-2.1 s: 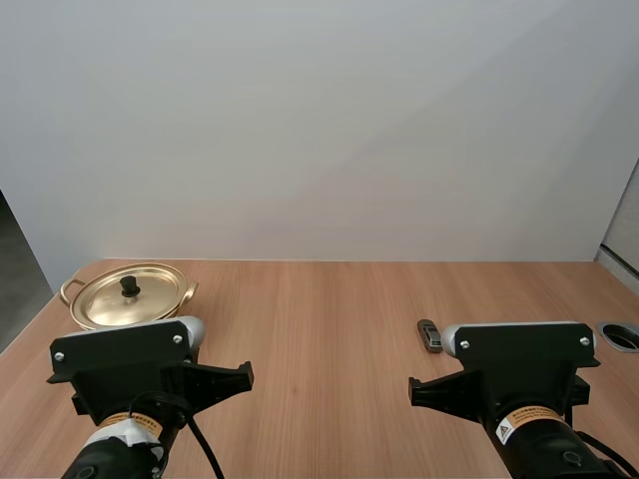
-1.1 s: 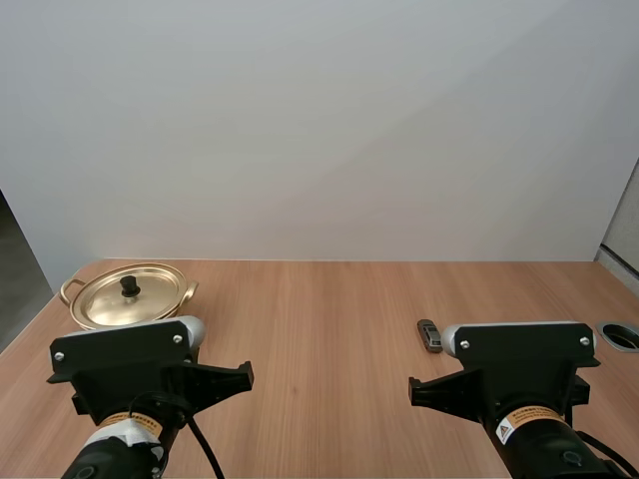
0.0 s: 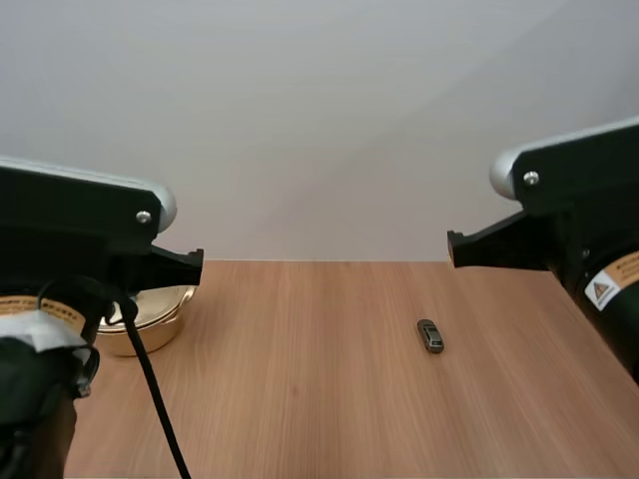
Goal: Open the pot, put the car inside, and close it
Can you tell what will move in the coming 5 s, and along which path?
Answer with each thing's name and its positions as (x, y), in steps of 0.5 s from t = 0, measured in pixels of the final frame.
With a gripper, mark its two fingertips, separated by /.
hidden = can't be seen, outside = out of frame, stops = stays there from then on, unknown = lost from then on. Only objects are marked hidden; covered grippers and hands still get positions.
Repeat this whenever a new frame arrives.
gold lid with black knob: (130, 295) (130, 295) (130, 295) (130, 295) (130, 295) (130, 295) (133, 297) (132, 279) (138, 247) (135, 212) (129, 199)
robot's left gripper: (103, 192)/(103, 192) (67, 180)/(67, 180) (71, 224)/(132, 238) (89, 236)/(142, 249) (104, 266)/(152, 278) (108, 274)/(151, 284) (123, 288)/(142, 293) (115, 258)/(134, 263) (124, 238)/(145, 242) (113, 184)/(136, 189) (107, 170)/(131, 176)
robot's right gripper: (529, 178)/(529, 178) (484, 212)/(484, 212) (479, 222)/(484, 220) (468, 233)/(475, 230) (469, 239)/(477, 235) (472, 245)/(479, 242) (475, 244)/(475, 243) (447, 280)/(447, 280) (440, 298)/(441, 298) (427, 309)/(458, 300) (417, 308)/(450, 302)

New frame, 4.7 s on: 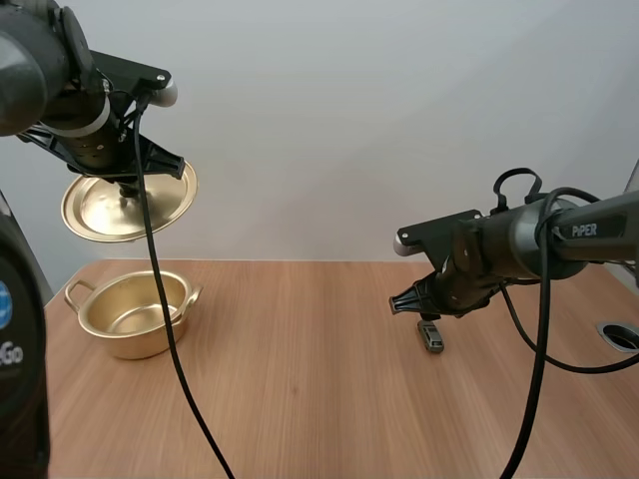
gold lid with black knob: (130, 198) (129, 199) (129, 200) (129, 199) (127, 186) (118, 127) (52, 30) (32, 28) (30, 29) (79, 140) (114, 228)
small dark toy car: (430, 336) (430, 336) (431, 335) (432, 327) (432, 320) hidden hidden hidden hidden hidden (150, 320)
robot's left gripper: (109, 173)/(133, 179) (107, 172)/(131, 178) (107, 175)/(132, 181) (107, 171)/(131, 177) (111, 164)/(135, 170) (101, 80)/(133, 84) outside outside outside (22, 99)/(55, 101) (93, 216)/(115, 214)
robot's right gripper: (422, 306)/(454, 298) (413, 316)/(450, 307) (414, 320)/(450, 313) (414, 336)/(442, 330) (412, 298)/(429, 292) (297, 244)/(314, 234) (159, 280)/(175, 264) (129, 299)/(143, 283) (132, 318)/(148, 300) (214, 220)/(215, 220) (338, 147)/(338, 146)

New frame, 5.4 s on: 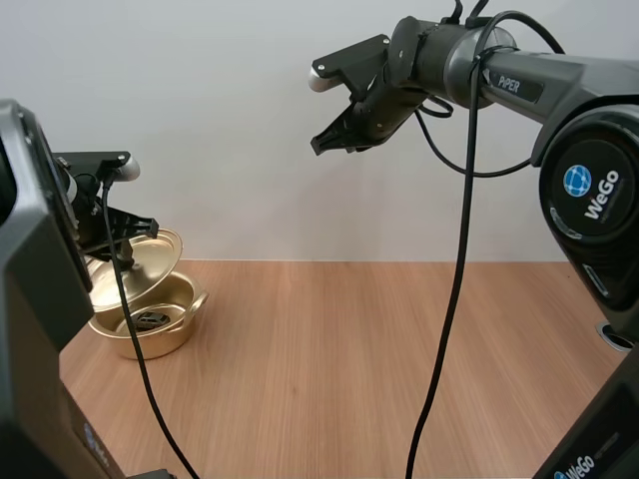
gold lid with black knob: (127, 271) (155, 277) (135, 299) (152, 295) (152, 295) (152, 295) (152, 295) hidden (152, 295) stops
robot's left gripper: (105, 254)/(126, 254) (137, 262)/(156, 265) (121, 280)/(140, 285) (135, 276)/(158, 280) (114, 233)/(164, 238) (116, 147)/(177, 153) (154, 187)/(225, 183) (164, 244)/(232, 248) (160, 334)/(221, 332) (159, 334)/(221, 333) (167, 333)/(214, 332)
robot's right gripper: (349, 143)/(349, 143) (350, 143)/(350, 143) (350, 143)/(350, 143) (350, 142)/(350, 142) (371, 145)/(371, 145) (434, 138)/(434, 138) (469, 164)/(469, 164) (453, 259)/(453, 259) (461, 323)/(461, 323) (458, 351)/(458, 351) (456, 351)/(456, 351)

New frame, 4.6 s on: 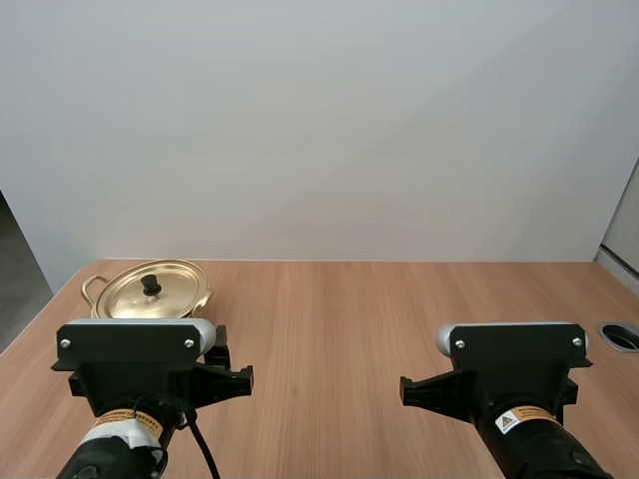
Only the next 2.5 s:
robot's left gripper: (159, 334)/(221, 333) (174, 329)/(206, 329) (187, 295)/(187, 295) stops
robot's right gripper: (459, 350)/(459, 350) (456, 350)/(456, 350) (442, 351)/(442, 351) (446, 351)/(446, 351) (459, 349)/(459, 349) (459, 350)/(459, 350)

